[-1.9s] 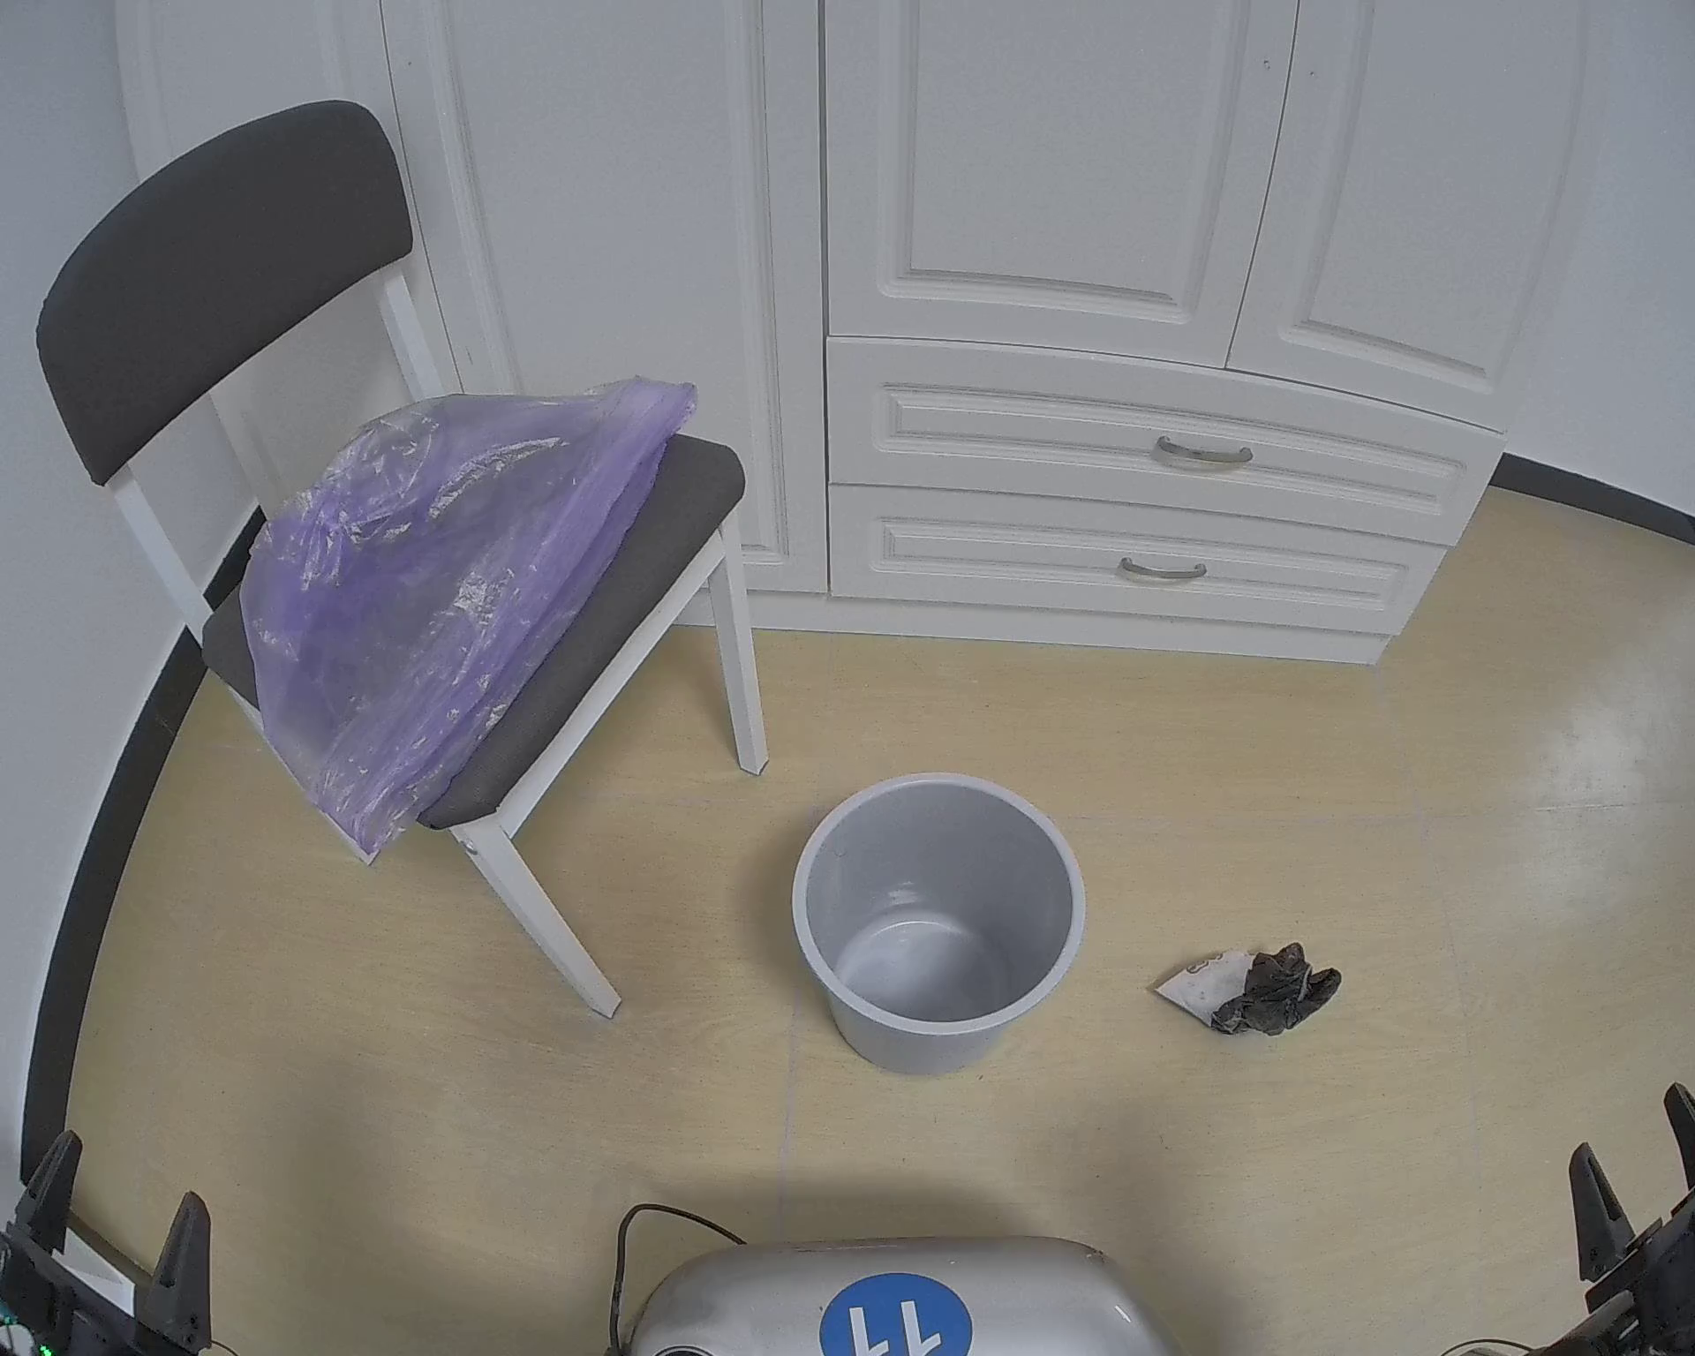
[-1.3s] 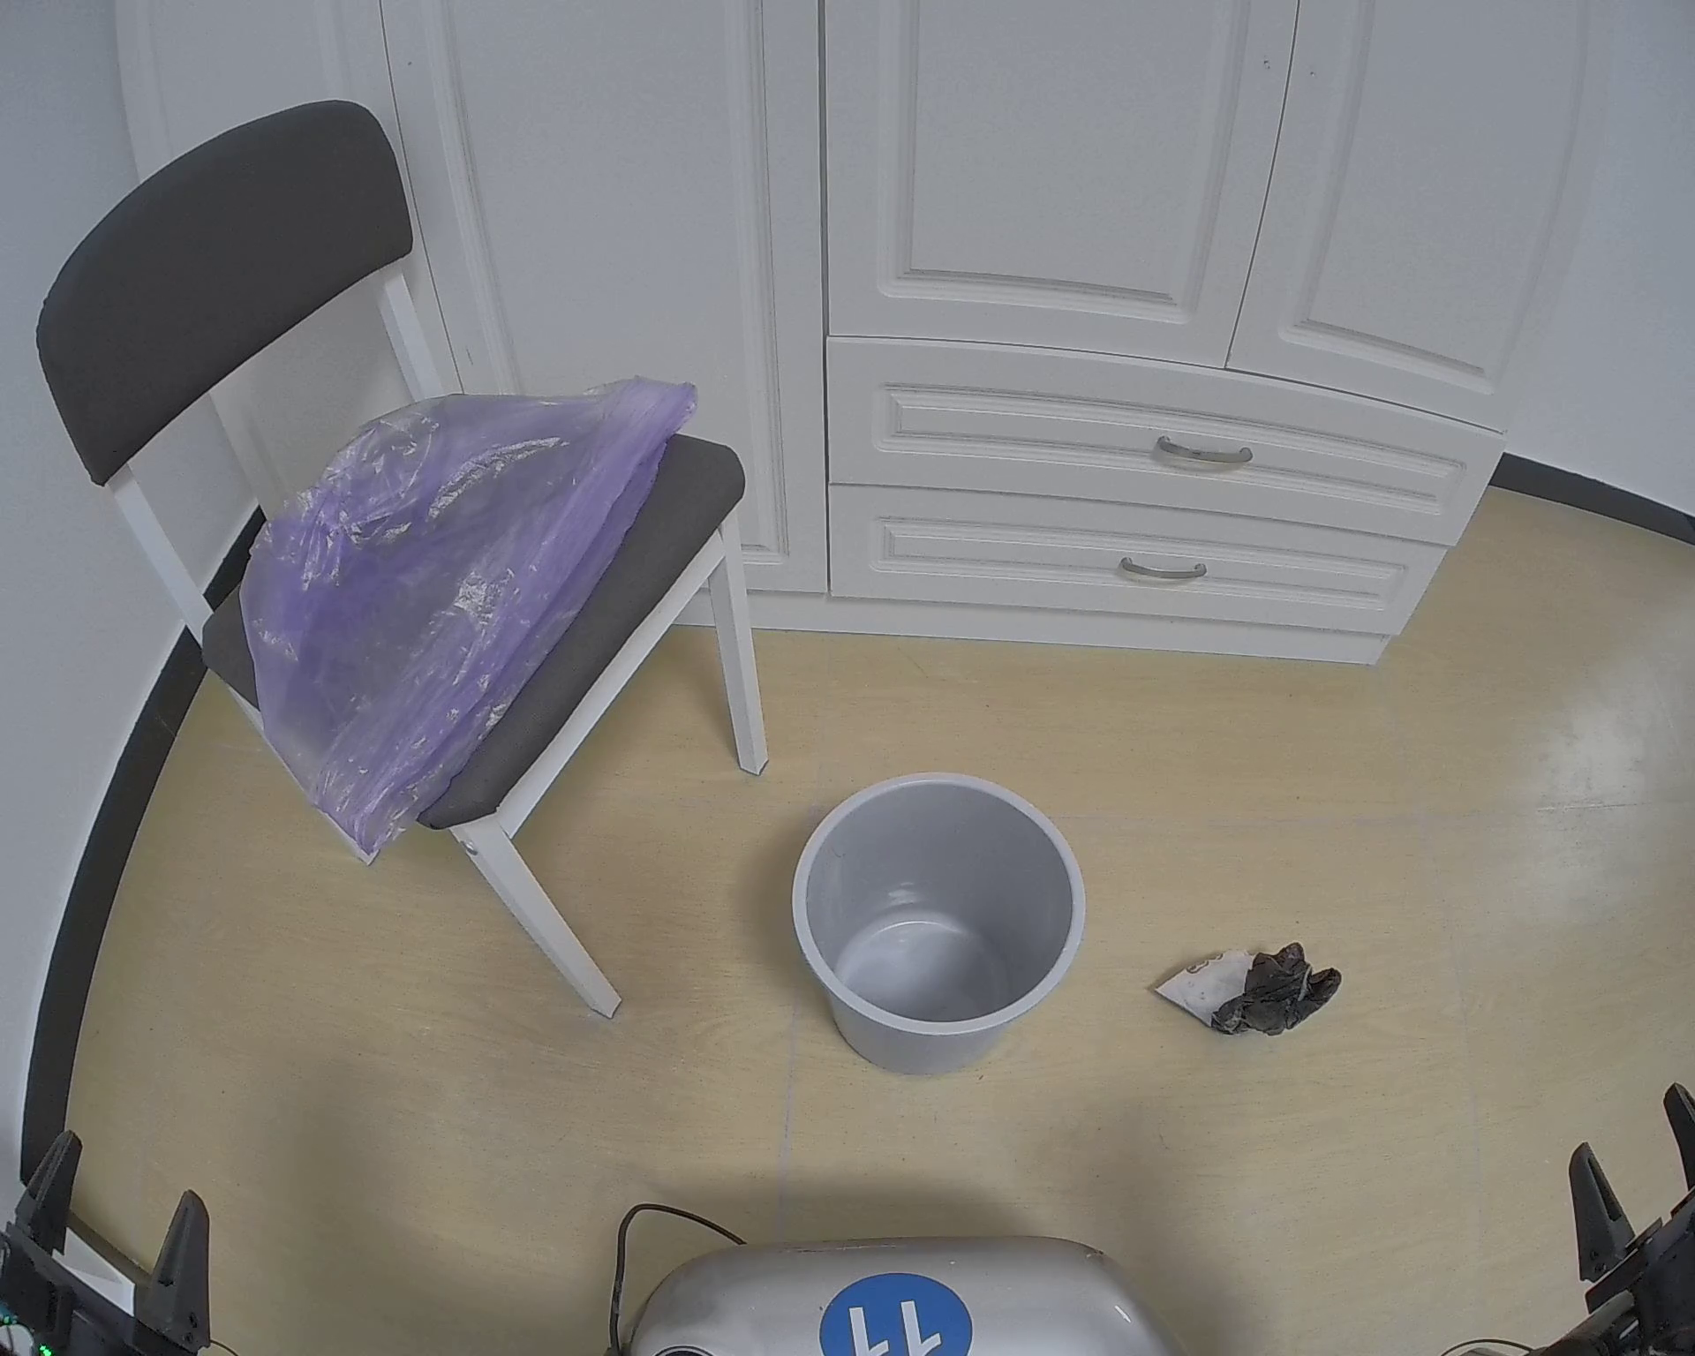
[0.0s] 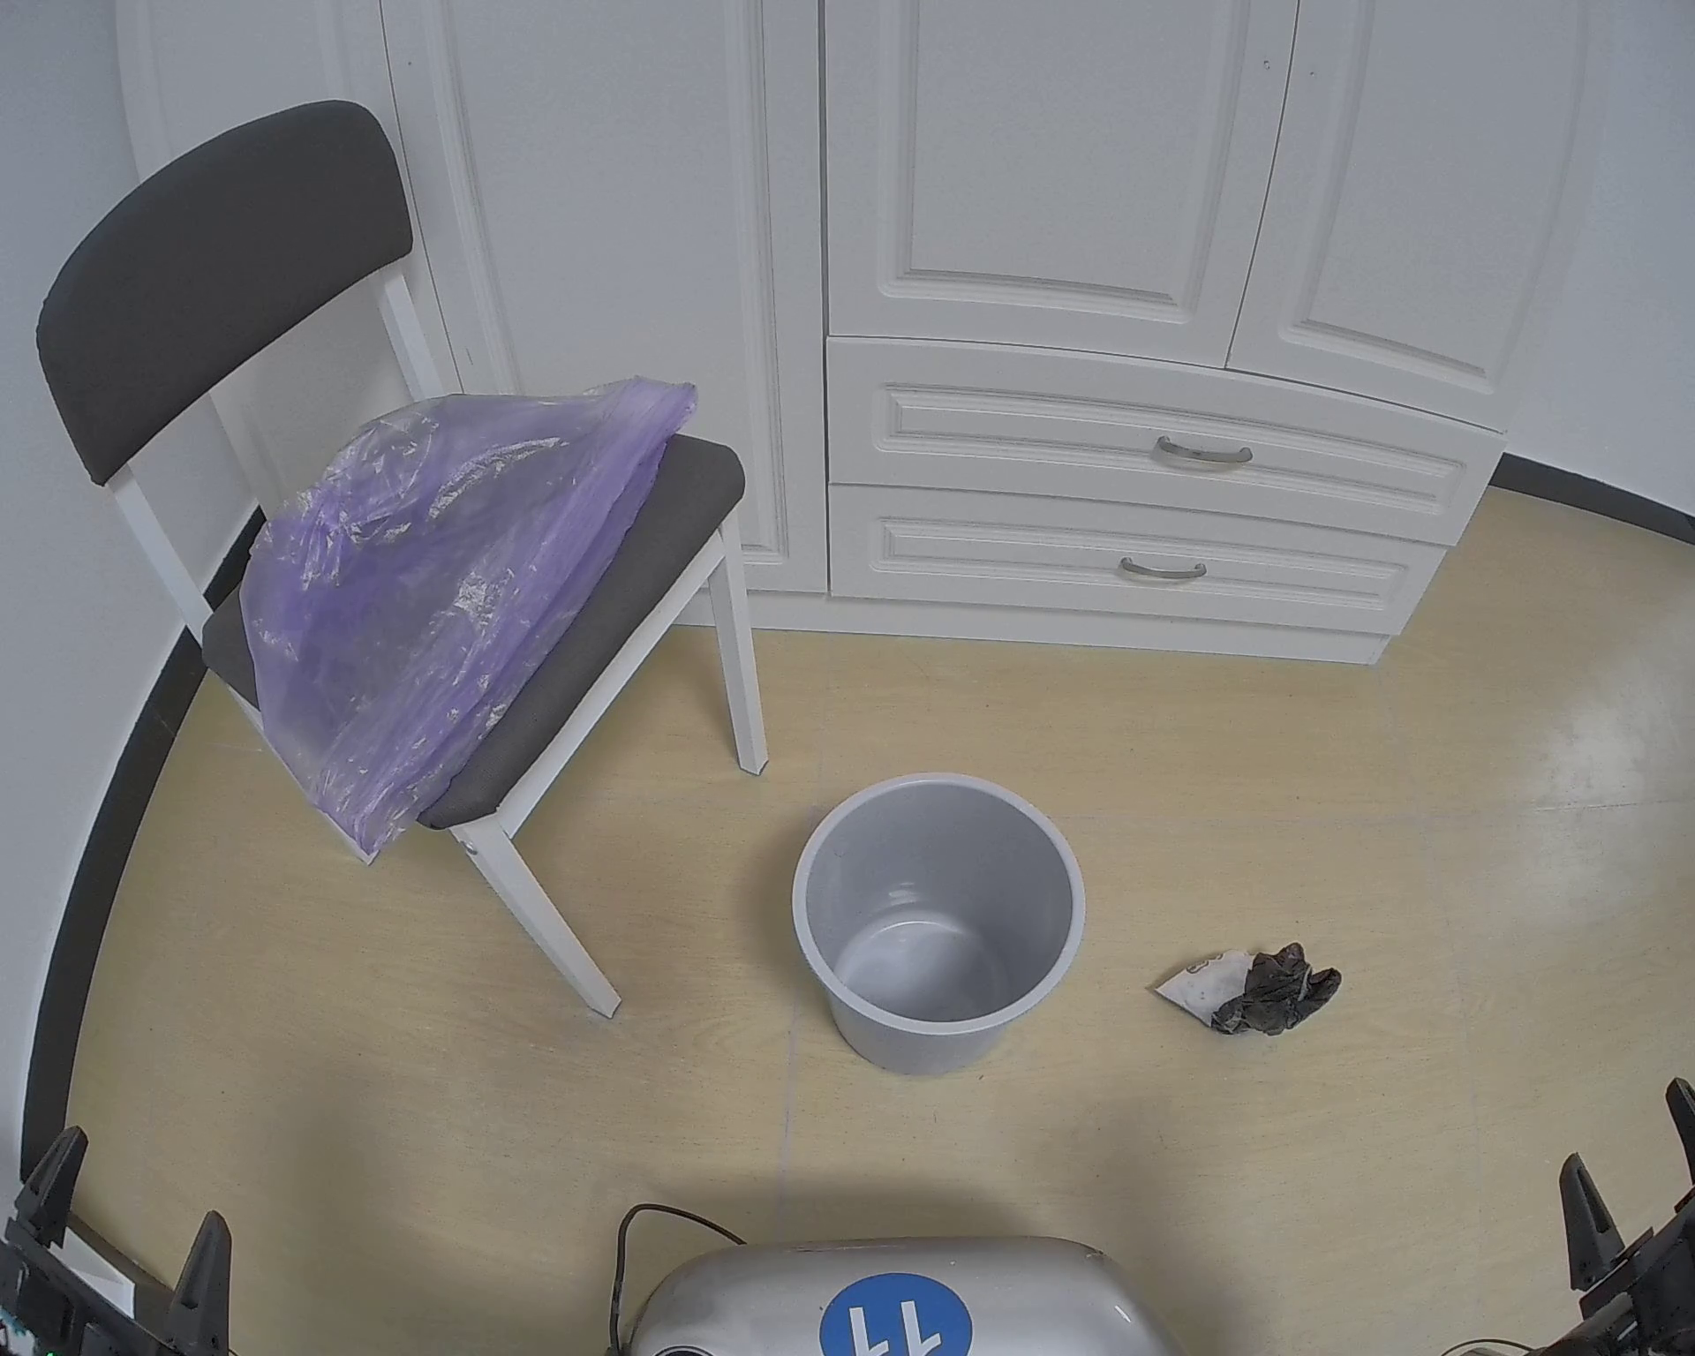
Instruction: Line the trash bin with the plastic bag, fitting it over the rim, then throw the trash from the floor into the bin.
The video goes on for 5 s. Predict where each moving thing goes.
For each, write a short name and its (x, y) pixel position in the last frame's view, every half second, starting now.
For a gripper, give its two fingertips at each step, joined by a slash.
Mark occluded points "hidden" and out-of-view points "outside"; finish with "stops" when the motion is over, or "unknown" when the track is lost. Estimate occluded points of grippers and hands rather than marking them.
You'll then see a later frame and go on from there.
robot's left gripper: (81, 1133)/(213, 1213) (76, 1139)/(190, 1194) (70, 1124)/(198, 1199) (5, 1057)/(108, 1141) outside/(24, 1029) (11, 990)/(100, 1051) (48, 993)/(171, 1015) (57, 1033)/(180, 1083) (83, 898)/(215, 957) (163, 730)/(300, 794) (182, 785)/(317, 854)
robot's right gripper: (1573, 1160)/(1670, 1088) (1590, 1141)/(1676, 1089) (1582, 1150)/(1675, 1081) (1639, 1104)/outside outside (1671, 718)/outside (1513, 834)/(1600, 799) (1524, 833)/(1617, 781) (1517, 835)/(1612, 778) (1524, 809)/(1619, 763) (1474, 717)/(1579, 714)

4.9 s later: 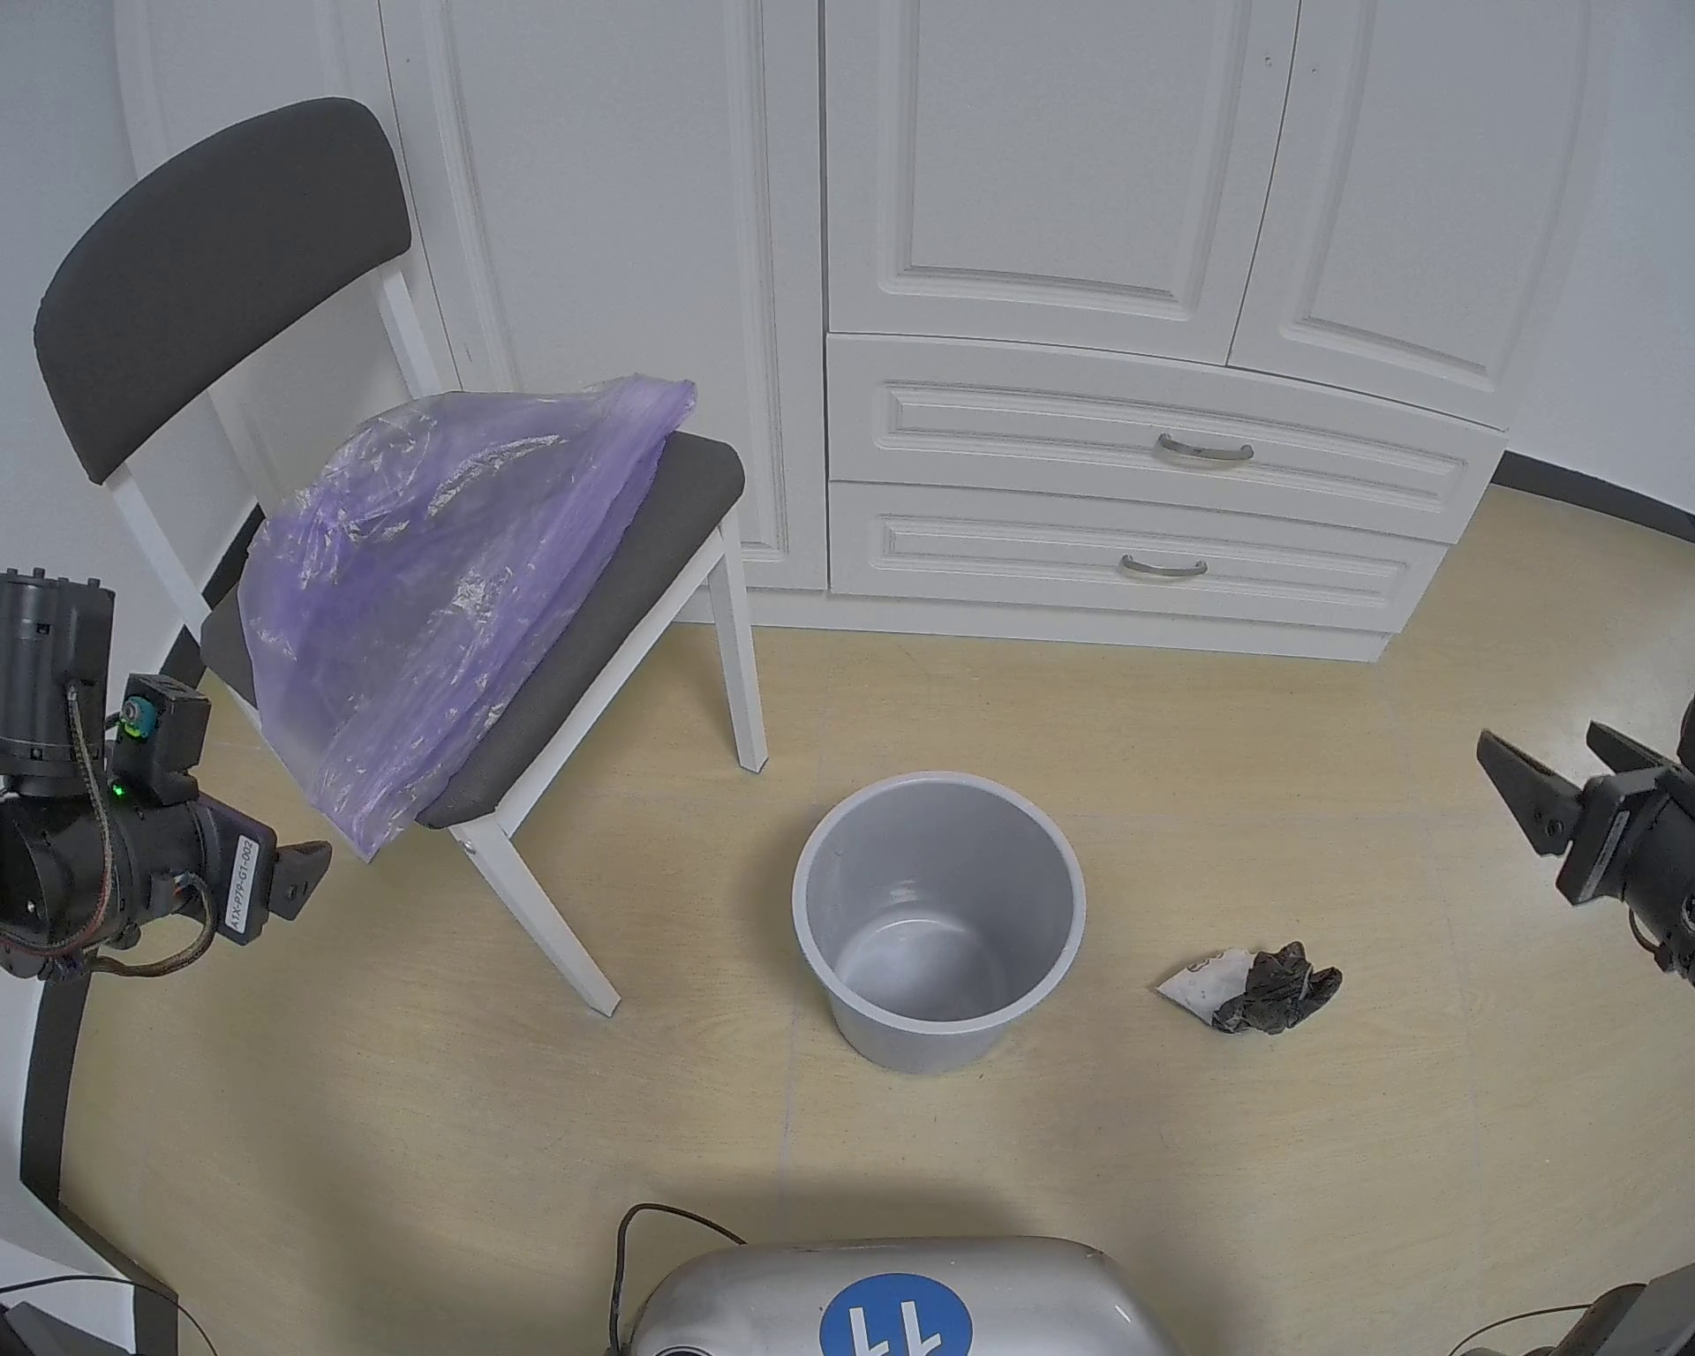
purple plastic bag: (440, 583) (440, 583) (440, 583) (440, 581) (442, 563) (448, 533) (448, 523) (457, 502) (463, 488) stops
robot's left gripper: (184, 778)/(319, 846) (216, 774)/(347, 849) (233, 750)/(357, 822) (250, 734)/(375, 807) (246, 743)/(366, 816) (198, 639)/(316, 705) (220, 660)/(329, 731) (194, 611)/(302, 667) (205, 593)/(311, 646) (254, 615)/(260, 618) (266, 623)/(272, 626)
robot's right gripper: (1487, 741)/(1590, 733) (1442, 743)/(1553, 735) (1457, 727)/(1566, 726) (1464, 719)/(1572, 720) (1478, 704)/(1584, 709) (1485, 697)/(1591, 704) (1505, 681)/(1607, 689) (1512, 681)/(1614, 690) (1513, 681)/(1614, 689) (1514, 680)/(1615, 688) (1544, 667)/(1642, 680)

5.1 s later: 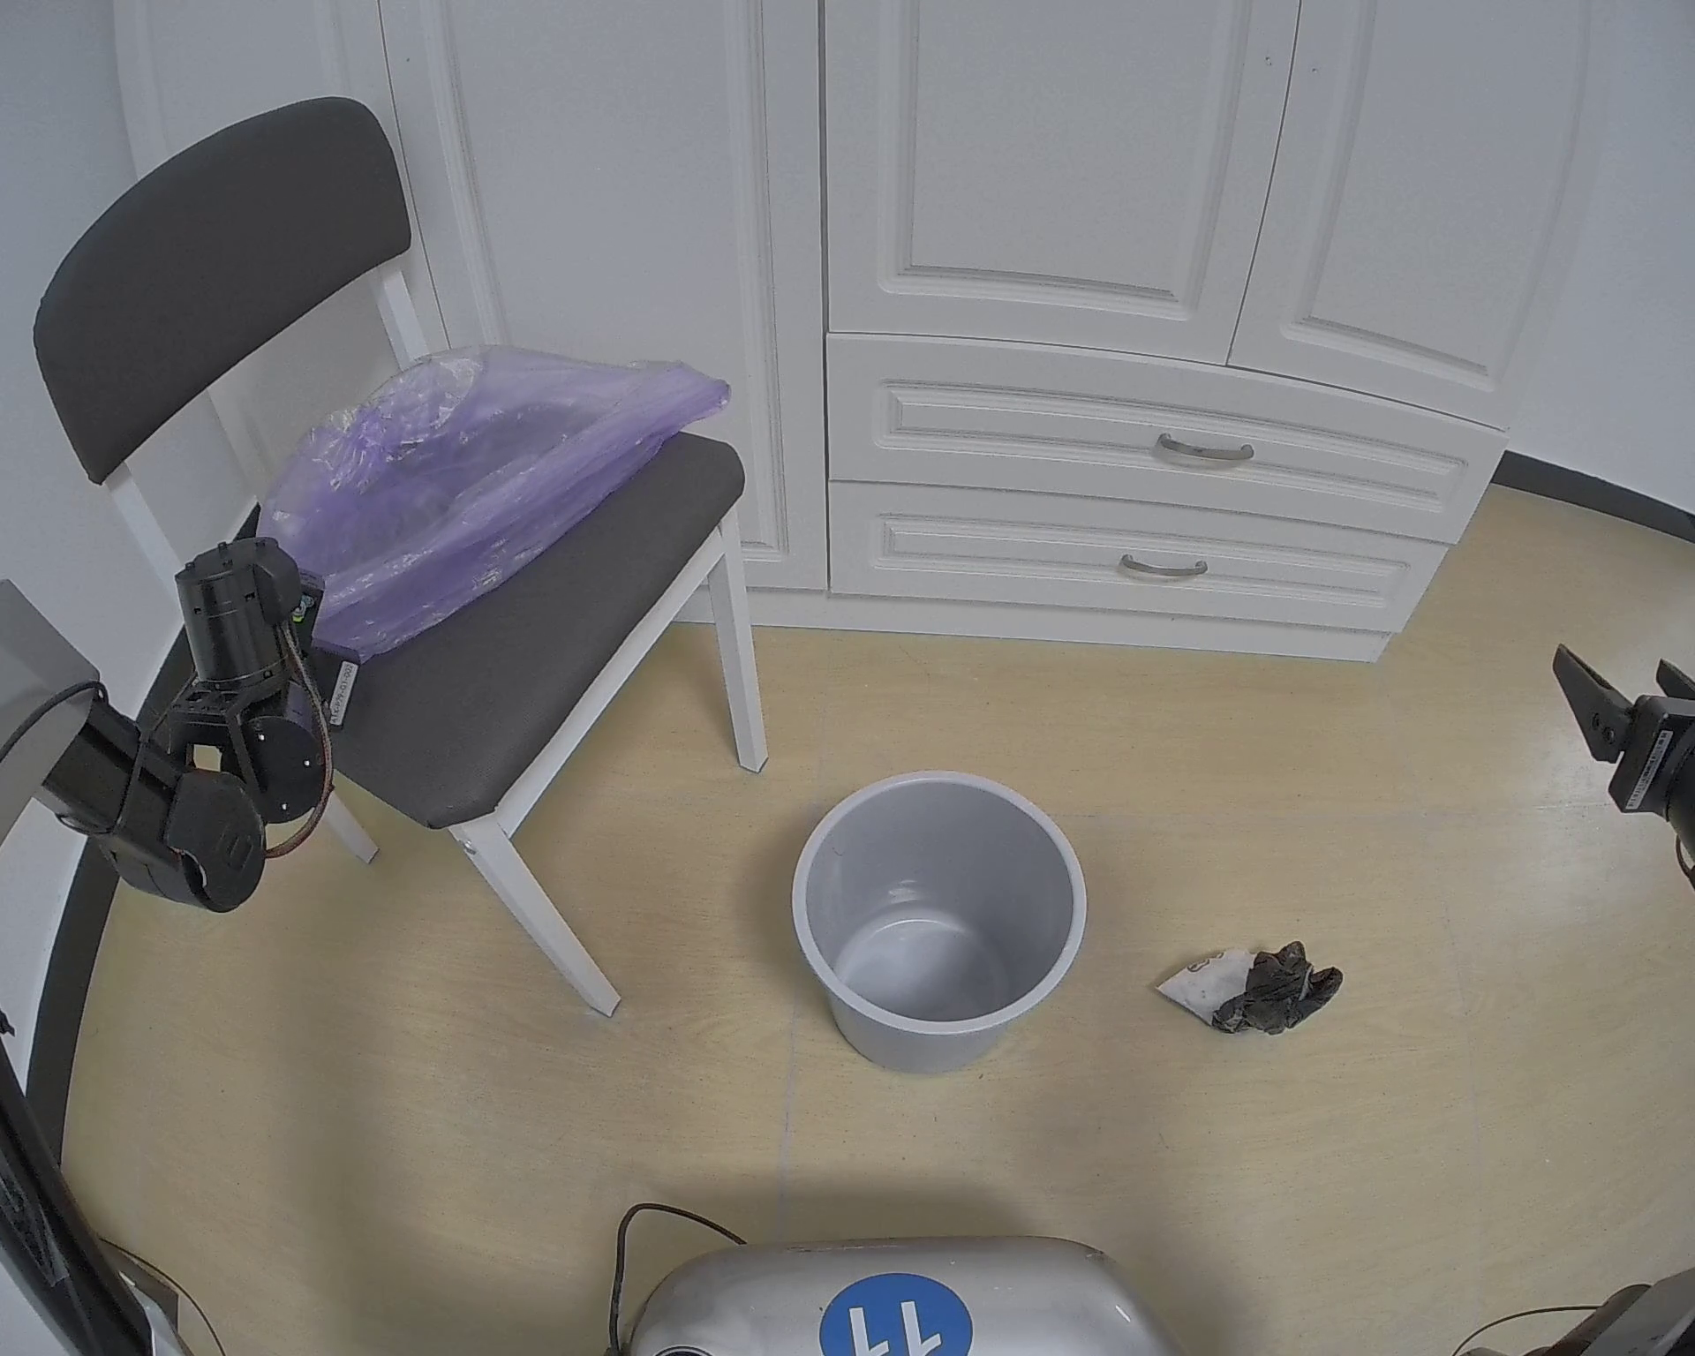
purple plastic bag: (463, 485) (471, 514) (487, 535) (530, 493) (537, 502) (550, 526) (574, 559) (601, 604) (607, 654) (599, 703) (591, 739)
robot's left gripper: (271, 627)/(277, 629) (314, 655)/(322, 656) (345, 652)/(353, 653) (449, 575)/(457, 575) (442, 586)/(450, 587) (408, 586)/(417, 587) (401, 577)/(410, 578) (401, 532)/(412, 533) (433, 466)/(444, 466) (476, 367)/(488, 366) (472, 352)/(483, 350)
robot's right gripper: (1565, 654)/(1661, 669) (1632, 617)/outside (1617, 632)/outside (1572, 650)/(1669, 644) (1475, 656)/(1585, 642) (1439, 659)/(1559, 638) (1467, 641)/(1589, 617) (1479, 674)/(1599, 640) (1355, 809)/(1489, 746) (1182, 943)/(1332, 854) (993, 1016)/(1170, 936)

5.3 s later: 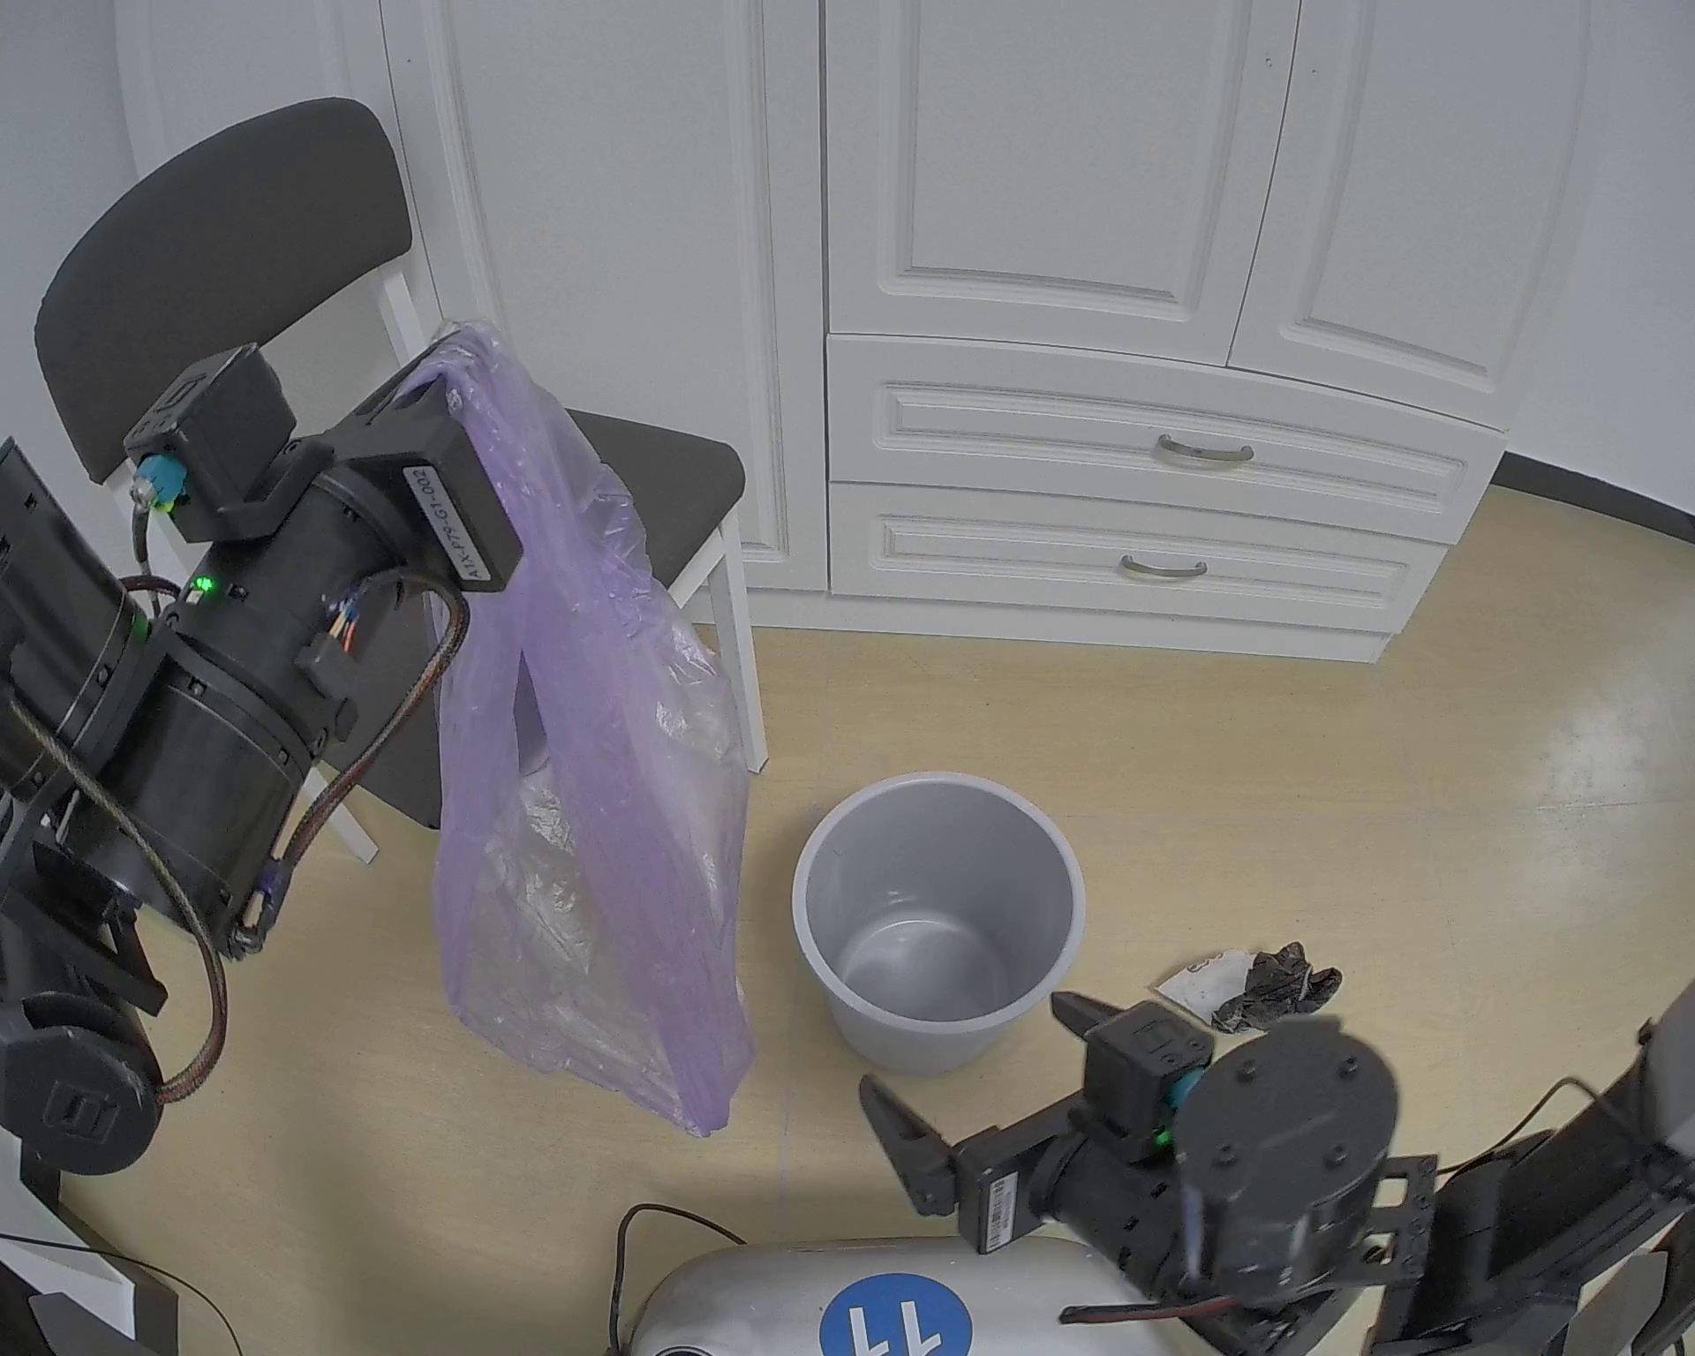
purple plastic bag: (585, 755) (575, 718) (552, 704) (550, 708) (556, 700) (572, 641) (575, 585) (552, 594) (533, 599) (516, 599) (507, 592)
robot's left gripper: (455, 348)/(467, 346) (391, 315)/(402, 312) (372, 304)/(382, 301) (393, 298)/(404, 294) (389, 287)/(400, 284) (354, 265)/(364, 262) (320, 229)/(331, 224) (303, 219)/(313, 213) (275, 203)/(285, 198) (249, 188)/(259, 182) (236, 178)/(246, 172)
robot's right gripper: (877, 1080)/(1057, 1002) (760, 1163)/(930, 1102) (698, 1111)/(860, 1094) (657, 1126)/(816, 1119) (674, 1043)/(833, 1054) (803, 847)/(954, 883) (884, 713)/(1027, 770) (882, 742)/(1022, 792) (822, 808)/(947, 859) (825, 811)/(945, 863) (815, 818)/(929, 866)

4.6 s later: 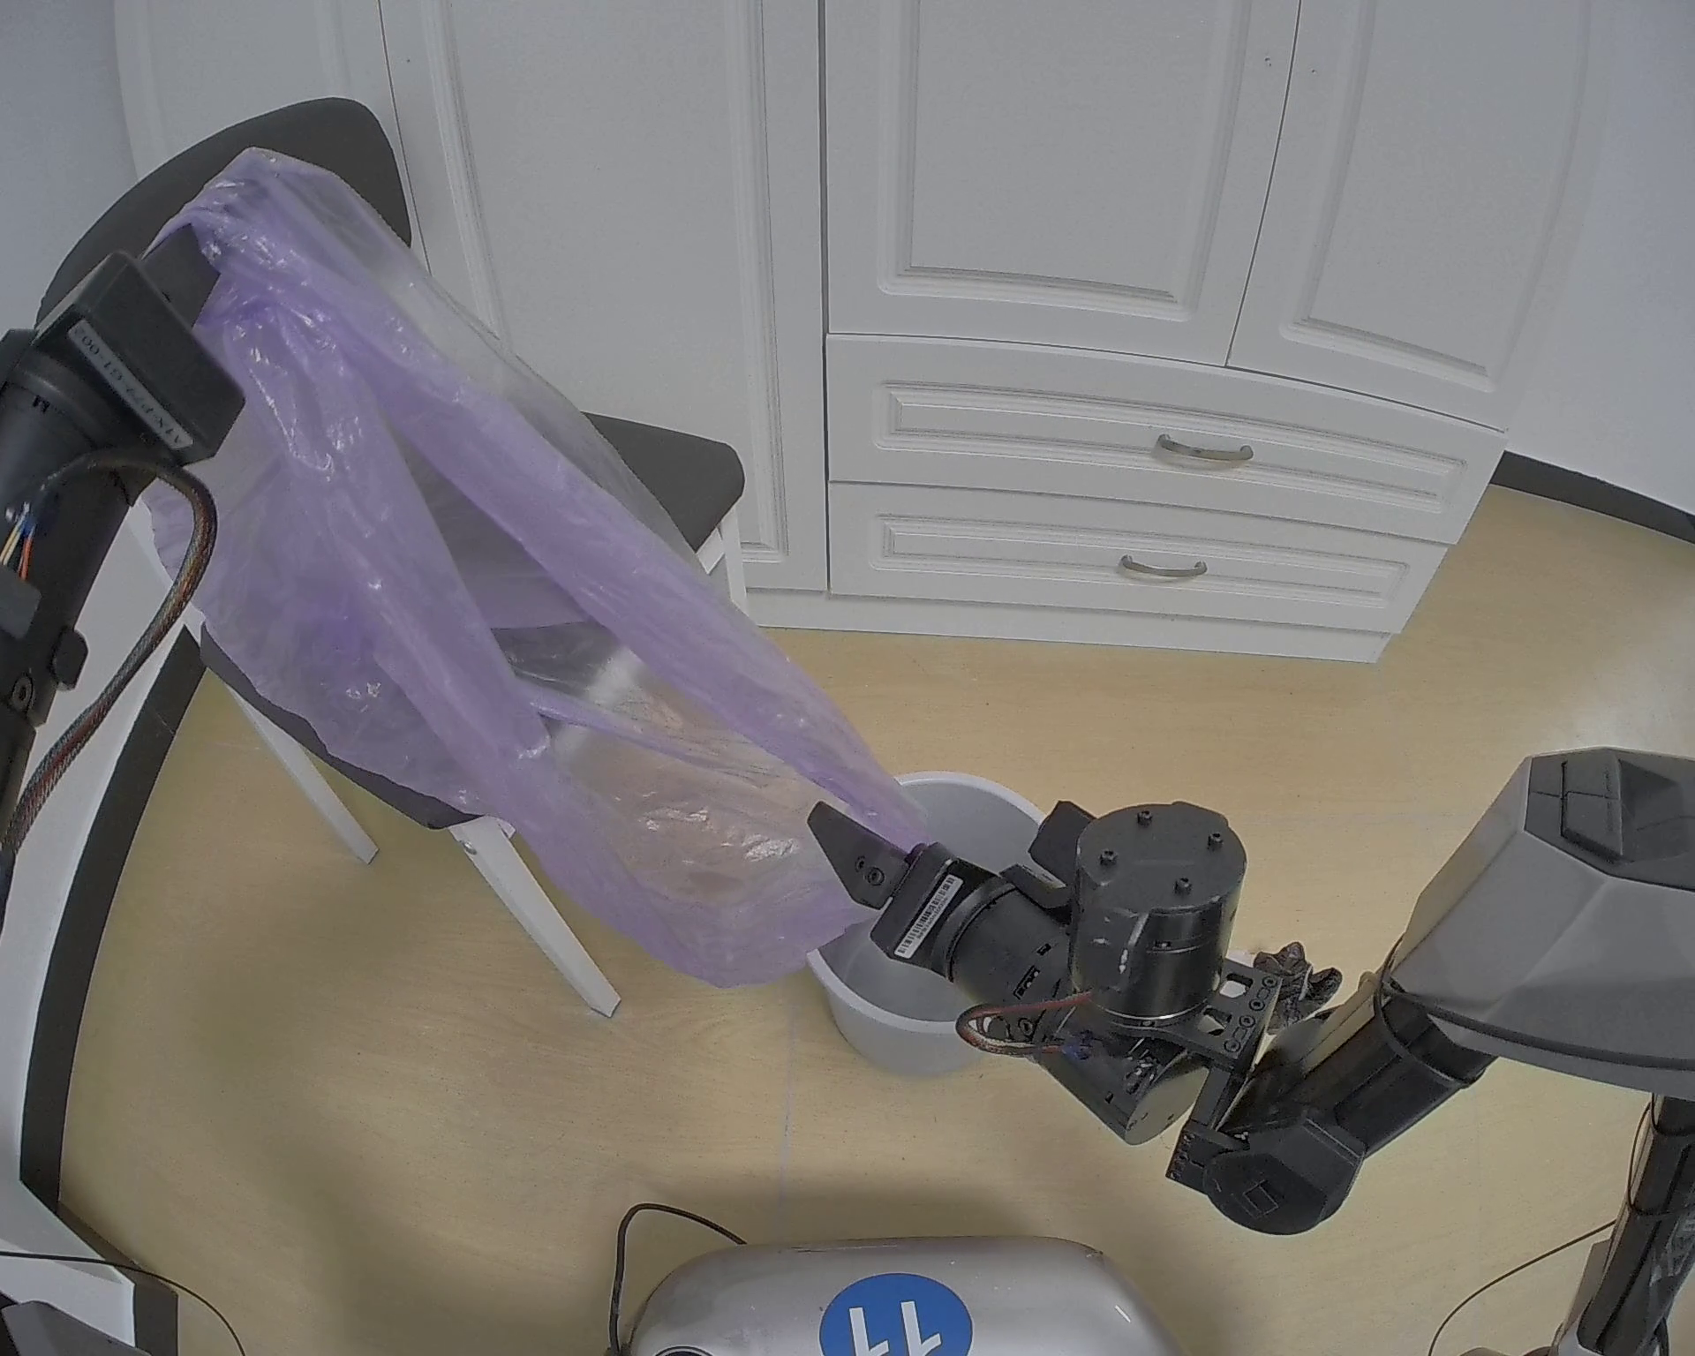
purple plastic bag: (514, 593) (505, 592) (504, 587) (505, 588) (497, 596) (489, 592) (481, 584) (472, 598) (463, 609) (461, 582) (527, 615)
robot's left gripper: (245, 184)/(254, 177) (236, 178)/(245, 171) (239, 178)/(248, 171) (247, 178)/(256, 172) (239, 169)/(248, 163) (227, 165)/(236, 158) (197, 151)/(205, 144) (203, 145)/(212, 138) (201, 144)/(210, 137) (194, 144)/(203, 136) (237, 201)/(246, 195)
robot's right gripper: (824, 813)/(943, 864) (813, 820)/(926, 868) (820, 776)/(933, 832) (793, 789)/(912, 841) (797, 826)/(915, 872) (803, 834)/(920, 876) (823, 822)/(931, 862) (788, 837)/(903, 874) (778, 864)/(894, 896) (821, 879)/(868, 890) (869, 837)/(877, 838)

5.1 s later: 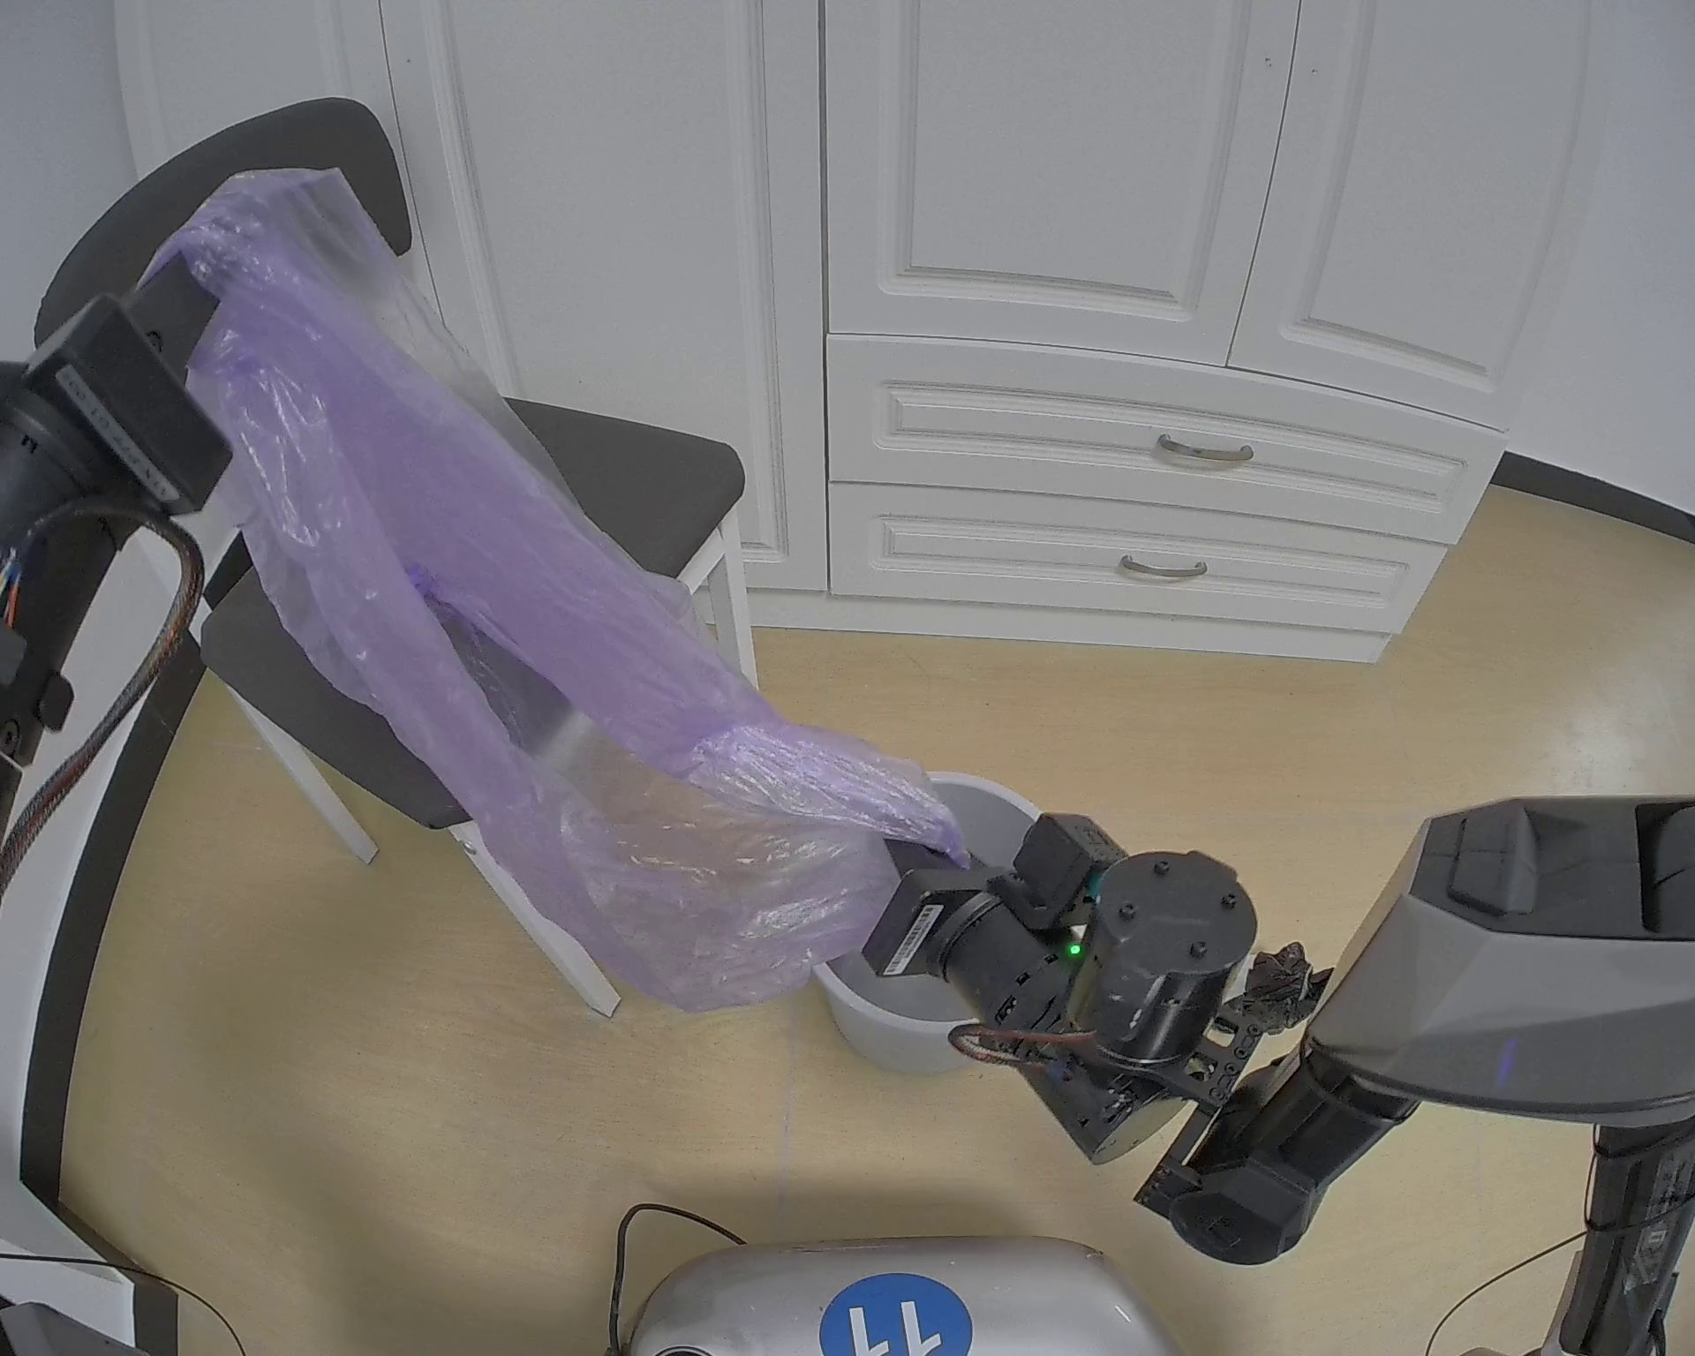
purple plastic bag: (543, 625) (678, 664) (813, 703) (948, 742) (936, 750) (924, 757) (930, 755) (937, 772) (944, 789) (977, 822) (985, 859)
robot's left gripper: (246, 218)/(256, 213) (358, 402)/(370, 402) (439, 519)/(451, 520) (424, 572)/(435, 574) (374, 569)/(384, 570) (347, 559)/(357, 560) (347, 564)/(357, 565) (337, 567)/(347, 568) (372, 586)/(383, 587) (471, 619)/(482, 622) (540, 642)/(552, 645)
robot's right gripper: (890, 815)/(898, 815) (1068, 662)/(1076, 662) (1265, 654)/(1273, 652) (1483, 711)/(1490, 707) (1511, 732)/(1518, 728) (1518, 745)/(1525, 741) (1525, 757)/(1532, 752) (1520, 780)/(1527, 775) (1513, 794)/(1520, 789) (1489, 804)/(1496, 799) (1461, 820)/(1468, 814)

